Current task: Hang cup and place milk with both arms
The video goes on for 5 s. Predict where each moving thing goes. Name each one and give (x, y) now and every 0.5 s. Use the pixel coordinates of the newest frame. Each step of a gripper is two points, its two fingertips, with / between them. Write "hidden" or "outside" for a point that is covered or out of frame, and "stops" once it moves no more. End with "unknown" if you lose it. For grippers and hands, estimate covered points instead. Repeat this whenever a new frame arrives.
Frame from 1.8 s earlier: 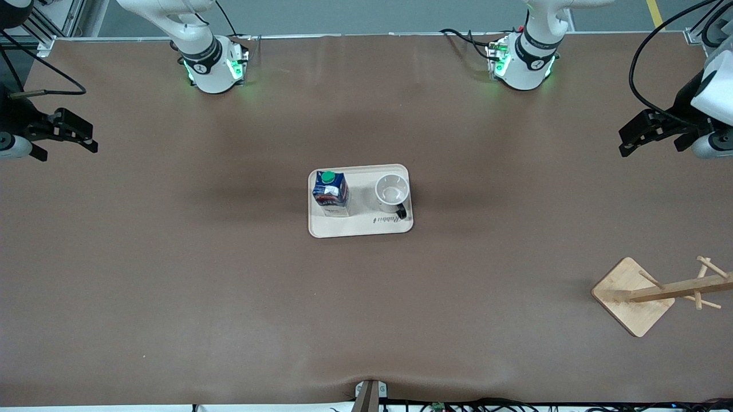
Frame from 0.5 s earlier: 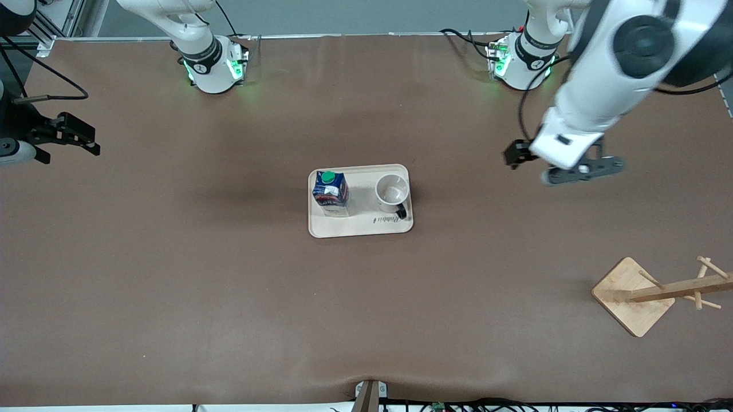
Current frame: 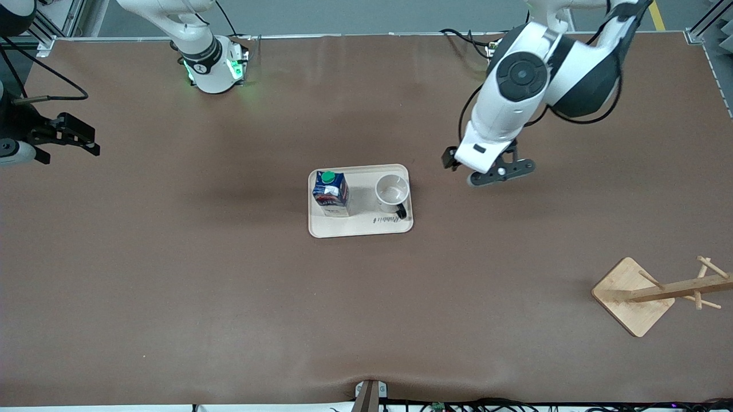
white smiley mug with black handle: (392, 193) (392, 193) (392, 193) (392, 193) (392, 195) (407, 199) (459, 204) (555, 207) (640, 220) (672, 239) (681, 247)
robot's left gripper: (454, 167)/(490, 158) (416, 181)/(446, 168) (405, 188)/(431, 175) (396, 183)/(417, 171) (400, 182)/(406, 179) (415, 191)/(417, 190) (472, 192)/(475, 191) (576, 201)/(579, 200) (670, 212)/(674, 212) (702, 242)/(706, 242) (703, 246)/(706, 246)
robot's right gripper: (51, 160)/(97, 152) (51, 160)/(97, 152) (49, 160)/(95, 152) (48, 160)/(94, 152) (51, 162)/(97, 155) (58, 171)/(103, 164) (56, 175)/(101, 168) (66, 178)/(109, 175) (105, 173)/(143, 173) (198, 167)/(235, 169) (268, 167)/(306, 165)

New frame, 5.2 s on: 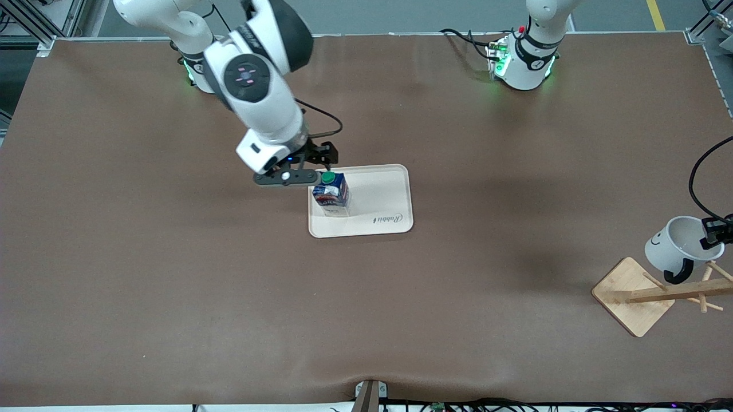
white smiley mug with black handle: (683, 247) (699, 244) (702, 244) (686, 279) (689, 261) (687, 266) stops
blue milk carton with green cap: (331, 192) (331, 192) (331, 192) (331, 192) (331, 192) (306, 195) (239, 200) (204, 197) (169, 195) (151, 191) (159, 190)
robot's left gripper: (704, 246)/(708, 246) (723, 240)/(726, 240) (726, 240)/(728, 240) (714, 245)/outside (700, 236)/outside (695, 206)/outside (675, 205)/(721, 198) (654, 195)/(703, 190) (653, 175)/(703, 166) (663, 169)/(714, 158) (662, 169)/(714, 159)
robot's right gripper: (290, 168)/(327, 166) (315, 177)/(350, 174) (313, 185)/(347, 184) (305, 194)/(338, 194) (311, 193)/(335, 193) (286, 194)/(309, 196) (211, 205)/(234, 207) (150, 204)/(173, 204) (110, 210)/(132, 208) (120, 197)/(141, 195) (130, 194)/(150, 194)

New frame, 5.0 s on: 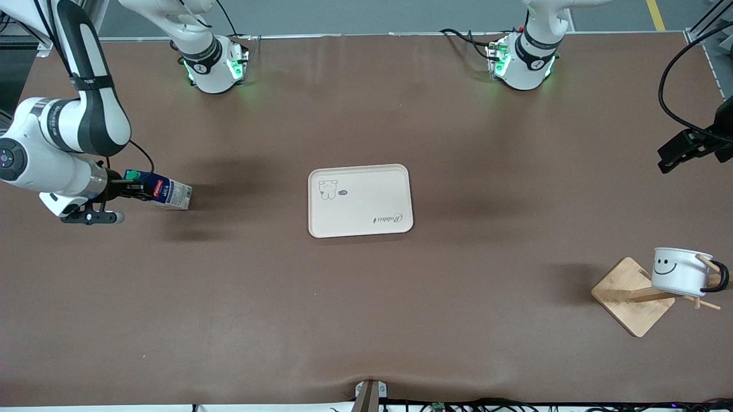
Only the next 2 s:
robot's left gripper: (663, 169)/(714, 159) (635, 165)/(682, 157) (622, 159)/(669, 153) stops
robot's right gripper: (130, 194)/(150, 194) (128, 193)/(151, 193) (123, 192)/(156, 192) (120, 195)/(153, 195) (91, 219)/(131, 216)

